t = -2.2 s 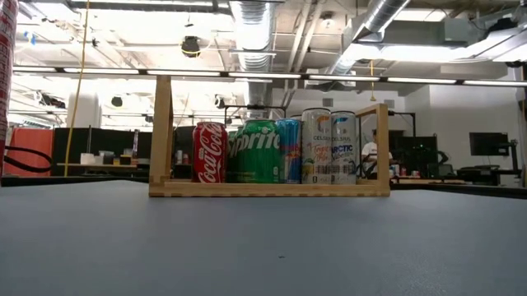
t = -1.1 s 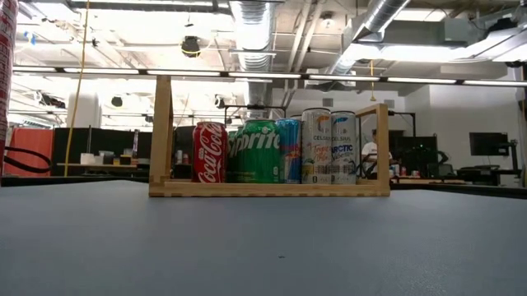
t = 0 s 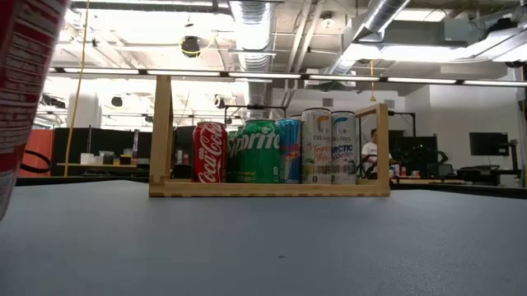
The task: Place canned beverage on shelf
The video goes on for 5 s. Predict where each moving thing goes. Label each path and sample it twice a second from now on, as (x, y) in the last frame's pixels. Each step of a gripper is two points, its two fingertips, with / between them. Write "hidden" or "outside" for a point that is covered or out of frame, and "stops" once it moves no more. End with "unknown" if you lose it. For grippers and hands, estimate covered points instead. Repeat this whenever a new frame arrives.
red Coca-Cola can: (15, 90) (17, 86) (77, 77) (161, 70) (183, 82) (205, 95) (212, 117) (216, 137) (219, 142) (224, 144) (225, 148)
robot's left gripper: (7, 17)/outside (6, 16)/outside (87, 14)/outside (197, 4)/outside (229, 38)/(221, 22) (224, 60)/(214, 47) (223, 83)/(210, 73) (228, 103)/(216, 94) (228, 111)/(217, 101) (226, 112)/(213, 103) (220, 124)/(207, 117)

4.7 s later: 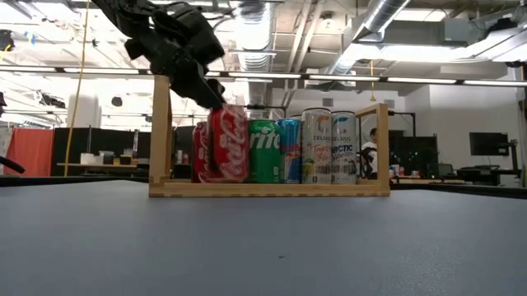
red Coca-Cola can: (228, 146) (223, 150) (218, 151) (214, 151) (212, 151) (212, 151) (212, 151) (212, 151) (214, 151) (221, 151) (221, 151)
robot's left gripper: (221, 121)/(208, 113) (219, 125)/(206, 118) (216, 131)/(208, 123) (214, 131)/(204, 122) (219, 127)/(206, 114) (226, 35)/(213, 10) outside outside outside stops
robot's right gripper: outside outside outside outside outside outside (247, 26)/(238, 34) (214, 91)/(203, 90) (209, 124)/(200, 122) (218, 136)/(210, 133) (214, 132)/(209, 129)

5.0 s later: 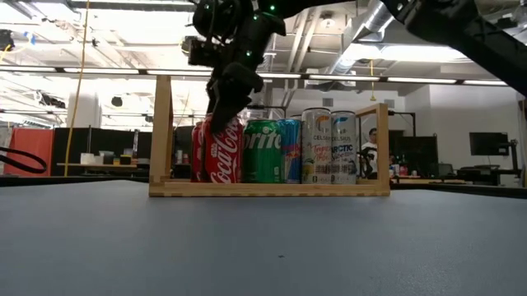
robot's right gripper: (214, 132)/(209, 129) (209, 94)/(203, 94) (192, 86)/(193, 86) (188, 103)/(188, 103) (198, 122)/(198, 122) (205, 125)/(205, 125) (199, 76)/(199, 76) (245, 19)/(245, 19) (234, 87)/(234, 87) (227, 117)/(227, 117) (226, 122)/(226, 122)

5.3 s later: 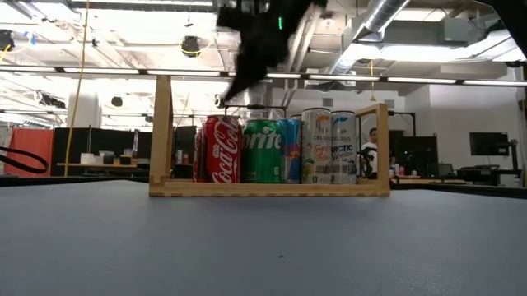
robot's left gripper: outside outside outside outside outside (122, 7)/outside (118, 18)/outside (117, 39)/outside (116, 79)/(86, 43) stops
robot's right gripper: (227, 105)/(227, 105) outside outside outside outside outside (431, 11)/(431, 11) (430, 32)/(430, 32) (429, 72)/(429, 72) (431, 83)/(431, 83) (431, 83)/(431, 83)

